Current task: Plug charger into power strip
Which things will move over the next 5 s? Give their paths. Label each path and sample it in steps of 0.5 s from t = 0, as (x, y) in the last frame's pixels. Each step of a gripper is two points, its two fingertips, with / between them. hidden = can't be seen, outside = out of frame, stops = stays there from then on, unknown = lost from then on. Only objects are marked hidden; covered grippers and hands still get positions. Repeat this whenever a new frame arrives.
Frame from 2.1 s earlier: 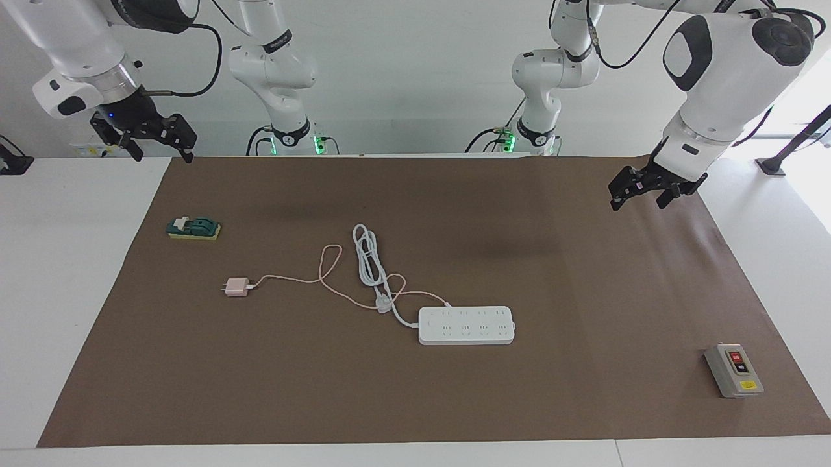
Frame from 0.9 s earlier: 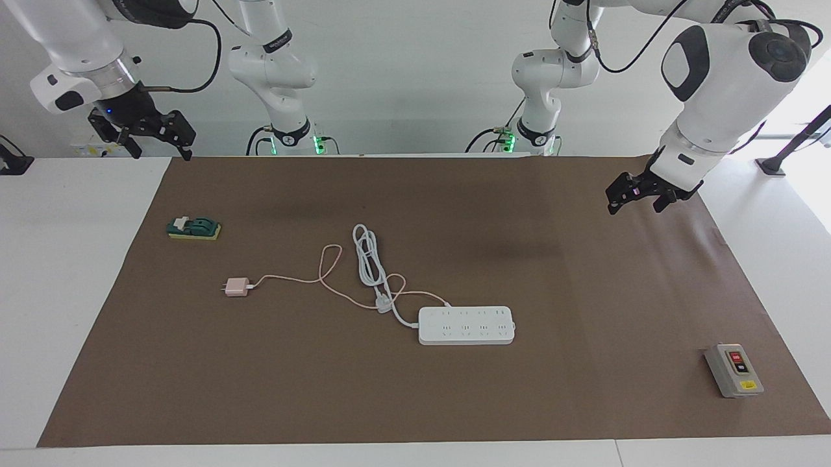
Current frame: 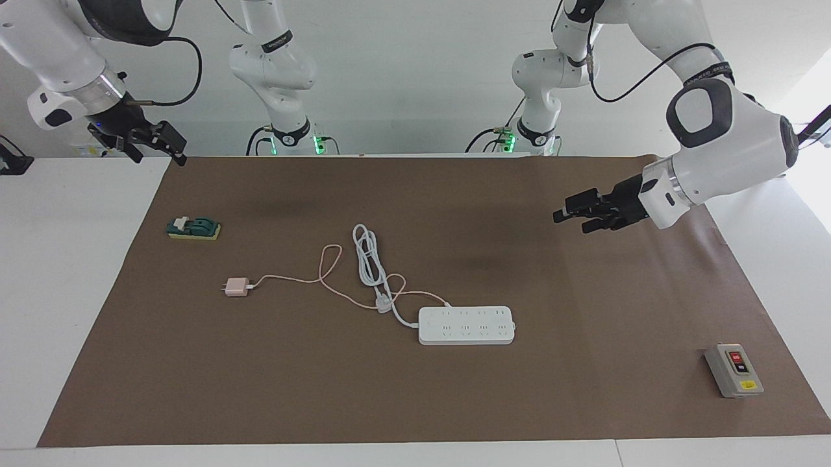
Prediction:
pink charger with cable: (236, 287) (236, 287) (236, 287) (236, 287) (236, 287) (238, 283) (240, 279) (249, 283) (280, 286) (328, 282) (393, 280)
robot's left gripper: (556, 218)/(581, 228) (529, 225)/(530, 243) (512, 249)/(507, 267) (492, 259)/(484, 278) (472, 265)/(468, 283) (478, 266)/(473, 285) (478, 264)/(473, 283) (478, 264)/(474, 283) (482, 263)/(478, 282) (486, 262)/(481, 282) (489, 261)/(485, 281)
robot's right gripper: (141, 161)/(181, 164) (179, 184)/(199, 198) (208, 230)/(210, 255) (232, 255)/(226, 282) (241, 265)/(235, 293) (240, 269)/(235, 297) (243, 273)/(240, 287) (248, 283)/(245, 298) (277, 280)/(276, 297) (329, 273)/(331, 291) (392, 274)/(393, 294)

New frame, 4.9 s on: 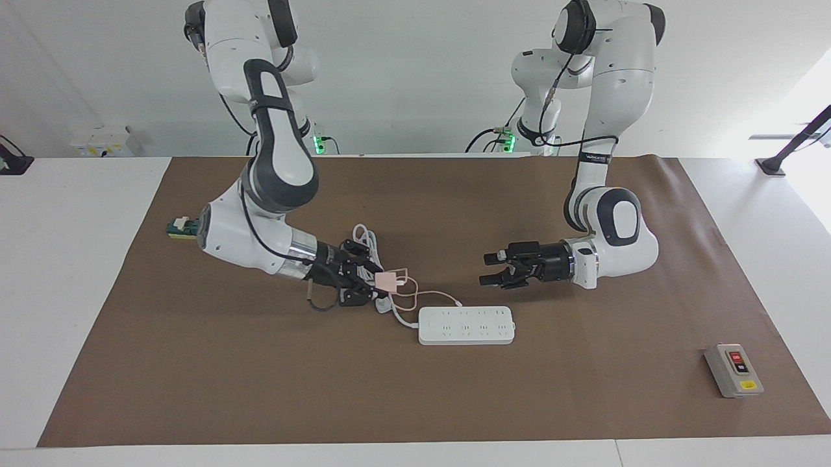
pink charger with cable: (386, 282) (447, 266) (460, 268) (464, 270) (464, 272) (464, 273) (467, 273) (481, 277) (505, 279) (565, 257) (599, 241)
robot's left gripper: (489, 261)/(484, 281) (493, 260)/(490, 281) (489, 257)/(485, 277) (484, 257)/(477, 276) (479, 261)/(470, 280) (478, 260)/(468, 280) (464, 260)/(457, 275) (460, 264)/(457, 271) (498, 273)/(496, 280) (557, 256)/(559, 261) (590, 231)/(597, 234)
robot's right gripper: (384, 275)/(385, 294) (445, 260)/(449, 279) (460, 260)/(464, 278) (459, 265)/(462, 284) (460, 265)/(462, 284) (460, 265)/(462, 284) (463, 263)/(465, 282) (464, 262)/(467, 282) (459, 258)/(463, 291) (424, 268)/(423, 306) (373, 255)/(376, 291)

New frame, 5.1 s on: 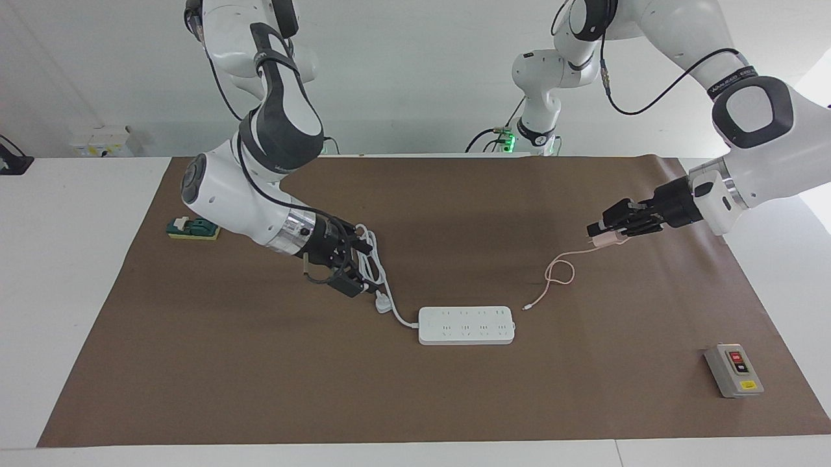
pink charger with cable: (605, 237) (632, 235) (629, 231) (599, 247) (565, 272) (540, 290) (508, 299) (495, 305) (504, 307) stops
robot's left gripper: (597, 231)/(606, 234) (626, 230)/(637, 230) (609, 230)/(618, 225) (583, 254)/(589, 244) (557, 285)/(556, 272) (538, 301)/(535, 289) (509, 309)/(506, 297) (496, 313)/(493, 303) (509, 317)/(506, 306) (505, 316)/(502, 304) (503, 315)/(499, 304)
robot's right gripper: (360, 247)/(369, 280) (298, 228)/(318, 252) (251, 220)/(287, 227) (196, 193)/(242, 188) (188, 168)/(234, 164) (182, 168)/(228, 164) stops

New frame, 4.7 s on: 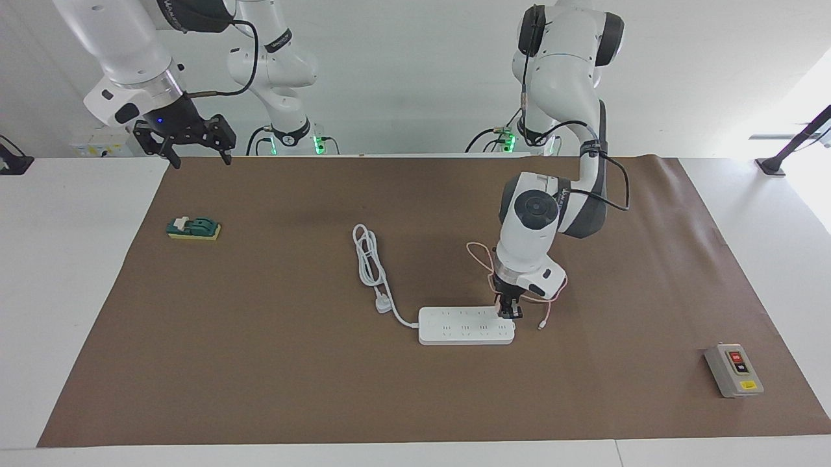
robot's left gripper: (504, 315)/(501, 304) (500, 314)/(497, 303) (499, 313)/(496, 303) (501, 315)/(498, 304) (500, 318)/(497, 307) (500, 319)/(497, 308) (499, 319)/(497, 308) (499, 319)/(497, 308) (502, 334)/(495, 301) stops

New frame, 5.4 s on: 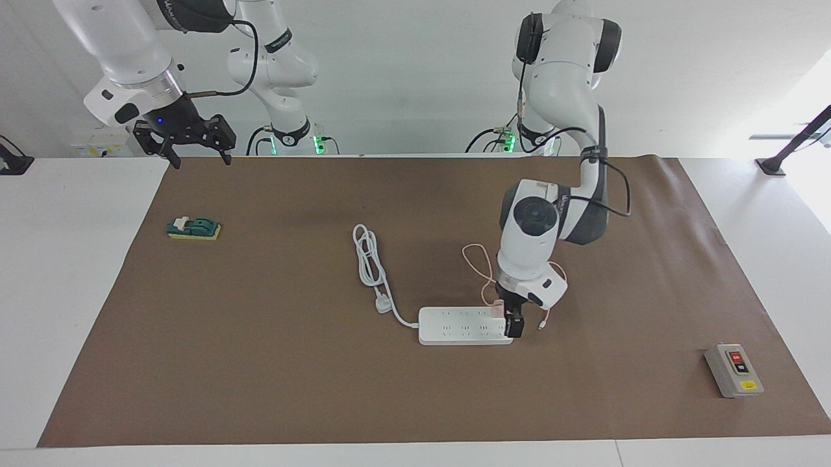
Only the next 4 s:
robot's left gripper: (508, 334)/(502, 300) (547, 308)/(541, 273) (594, 295)/(604, 263) (652, 249)/(679, 227) (665, 203)/(698, 185) (632, 193)/(670, 181) (623, 174)/(663, 165) (626, 175)/(670, 174) (627, 178)/(670, 176)
robot's right gripper: (179, 165)/(226, 161) (173, 164)/(220, 161) (174, 165)/(220, 162) (163, 164)/(211, 161) stops

